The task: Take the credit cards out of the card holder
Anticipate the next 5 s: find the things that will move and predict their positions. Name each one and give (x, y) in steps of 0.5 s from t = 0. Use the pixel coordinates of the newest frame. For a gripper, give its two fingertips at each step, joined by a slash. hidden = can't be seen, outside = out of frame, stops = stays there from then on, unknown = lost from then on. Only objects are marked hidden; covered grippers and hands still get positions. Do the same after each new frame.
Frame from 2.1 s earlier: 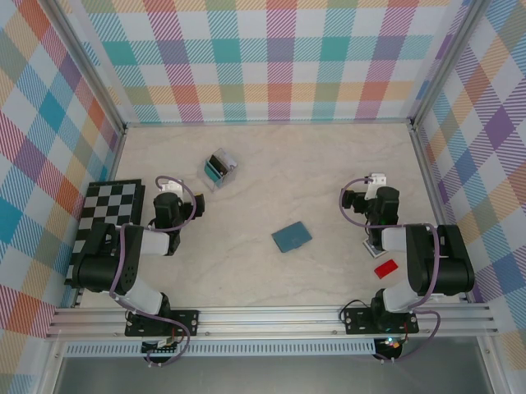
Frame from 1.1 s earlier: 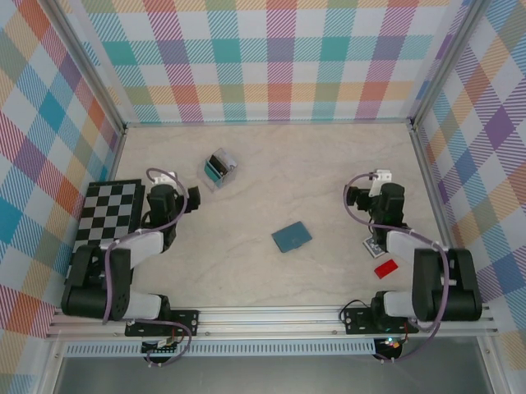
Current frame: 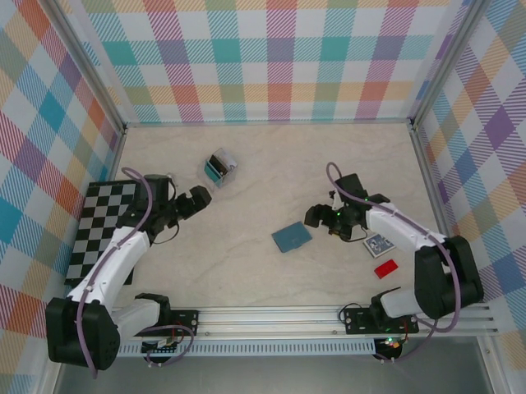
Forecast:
teal card holder wallet: (292, 236) (284, 236) (262, 233) (262, 233) (262, 233) (263, 235) (250, 234) (237, 233) (230, 232) (233, 233) (235, 234)
robot's left gripper: (185, 211)/(207, 197) (209, 220)/(230, 209) (232, 231)/(248, 224) (242, 232)/(255, 226) (247, 236)/(259, 230) (255, 238)/(263, 232) (247, 230)/(251, 228) (216, 222)/(220, 222) (229, 229)/(248, 231) (195, 230)/(223, 219) (177, 243)/(202, 226)
robot's right gripper: (308, 223)/(329, 231) (286, 231)/(302, 235) (266, 217)/(281, 220) (270, 227)/(284, 232) (270, 232)/(279, 236) (271, 234)/(277, 237) (273, 219)/(286, 224) (290, 211)/(313, 218) (302, 213)/(325, 222) (266, 215)/(286, 218) (221, 222)/(246, 216)

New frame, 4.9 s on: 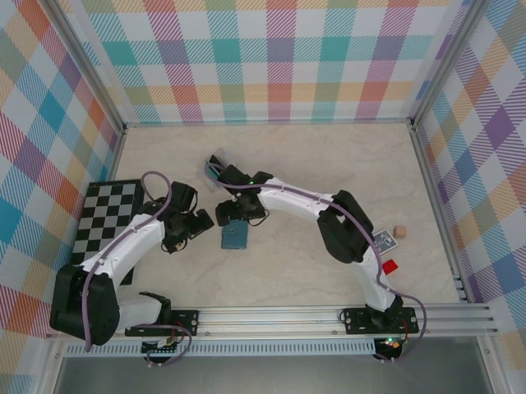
teal card holder wallet: (235, 233) (237, 235) (239, 239) (242, 244) (242, 245) (242, 245) (242, 243) (246, 239) stops
robot's left gripper: (180, 243)/(205, 226) (172, 245)/(197, 227) (181, 246)/(205, 228) (201, 249)/(220, 231) (221, 249)/(232, 237) (225, 250)/(234, 240) (232, 246)/(238, 238) (235, 239)/(238, 236) (237, 236)/(239, 234) stops
robot's right gripper: (225, 220)/(250, 214) (226, 221)/(250, 214) (248, 222)/(272, 215) (258, 241)/(281, 235) (247, 235)/(260, 232) (251, 244)/(260, 242) (252, 245)/(260, 245) (253, 243)/(261, 243) (254, 235)/(264, 235) (244, 234)/(256, 233) (249, 233)/(257, 232)

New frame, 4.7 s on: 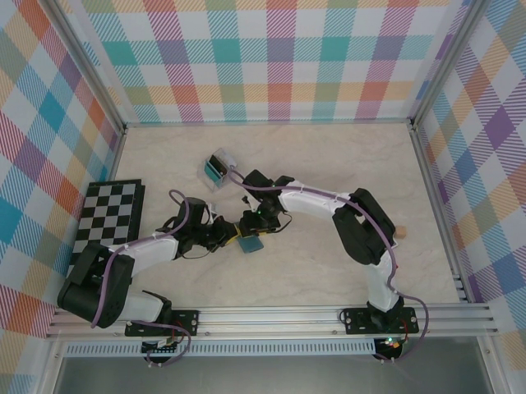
teal card holder wallet: (247, 236) (247, 236) (247, 236) (249, 239) (252, 241) (253, 241) (260, 242) (264, 243) (264, 244) (264, 244) (257, 244)
robot's left gripper: (238, 234)/(239, 234) (237, 235)/(237, 235) (236, 235)/(238, 233) (225, 239)/(239, 228) (206, 236)/(228, 221) (209, 252)/(230, 236) (217, 255)/(236, 240) (237, 249)/(250, 239) (245, 246)/(256, 237) (252, 242)/(260, 235) (254, 239)/(255, 238)
robot's right gripper: (245, 235)/(256, 234) (264, 229)/(271, 229) (259, 228)/(267, 228) (263, 226)/(264, 226) (259, 220)/(259, 220) (266, 229)/(267, 229) (292, 236)/(292, 236) (295, 239)/(296, 238) (293, 238)/(294, 238) (292, 238)/(292, 238) (287, 234)/(289, 233)

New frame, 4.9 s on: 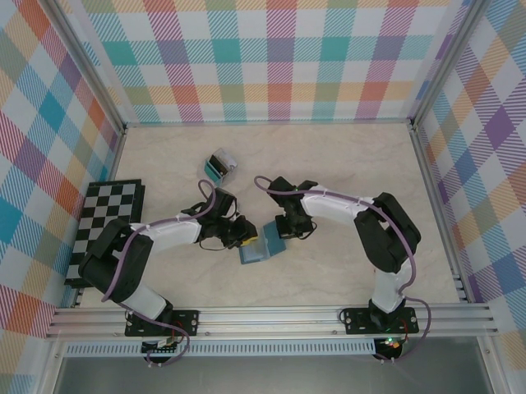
teal card holder wallet: (262, 244) (237, 245) (243, 245) (247, 245) (248, 245) (247, 245) (245, 244) (245, 244) (248, 244) (255, 246) (259, 247)
robot's left gripper: (254, 239)/(257, 237) (243, 234)/(244, 234) (260, 238)/(271, 233) (264, 238)/(271, 234) (265, 238)/(269, 236) (261, 235)/(264, 233) (246, 236)/(250, 233) (224, 249)/(230, 244) (223, 251)/(230, 245) (233, 246)/(238, 241) (237, 250)/(243, 245)
robot's right gripper: (289, 236)/(290, 236) (286, 224)/(297, 224) (286, 226)/(297, 226) (279, 231)/(282, 231) (272, 242)/(272, 242) (270, 244)/(271, 244) (267, 236)/(268, 236) (254, 229)/(262, 227) (256, 233)/(261, 232) (274, 240)/(274, 240) (275, 241)/(276, 241)

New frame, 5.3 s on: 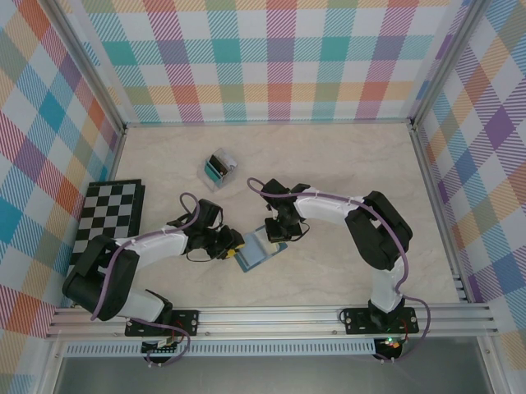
robot's left gripper: (238, 250)/(243, 245) (240, 249)/(244, 244) (239, 246)/(244, 242) (240, 247)/(245, 243) (246, 244)/(252, 239) (254, 240)/(258, 237) (258, 239)/(264, 233) (271, 234)/(278, 227) (249, 223)/(262, 211) (225, 244)/(240, 229) (233, 244)/(240, 236)
robot's right gripper: (275, 241)/(276, 241) (275, 241)/(276, 241) (275, 241)/(276, 241) (275, 241)/(276, 241) (277, 242)/(278, 242) (276, 243)/(276, 243) (275, 240)/(280, 240) (282, 239)/(291, 240) (270, 241)/(278, 240) (258, 240)/(268, 237) (257, 247)/(268, 245)

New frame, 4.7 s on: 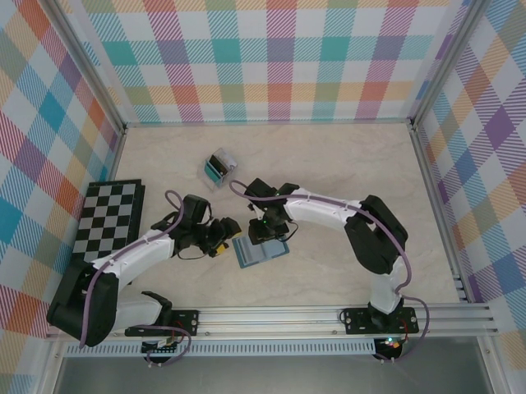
robot's left gripper: (228, 245)/(239, 233) (235, 243)/(241, 237) (238, 244)/(243, 238) (243, 242)/(249, 237) (248, 242)/(253, 238) (259, 237)/(265, 231) (269, 235)/(278, 227) (247, 230)/(261, 215) (226, 245)/(241, 230) (236, 245)/(244, 238) (241, 243)/(245, 240)
robot's right gripper: (256, 242)/(266, 239) (259, 247)/(267, 245) (260, 247)/(267, 246) (261, 247)/(267, 246) (262, 246)/(267, 245) (269, 231)/(282, 228) (277, 226)/(296, 224) (265, 231)/(284, 228) (250, 235)/(262, 234) (256, 237)/(263, 237) (256, 242)/(261, 242)

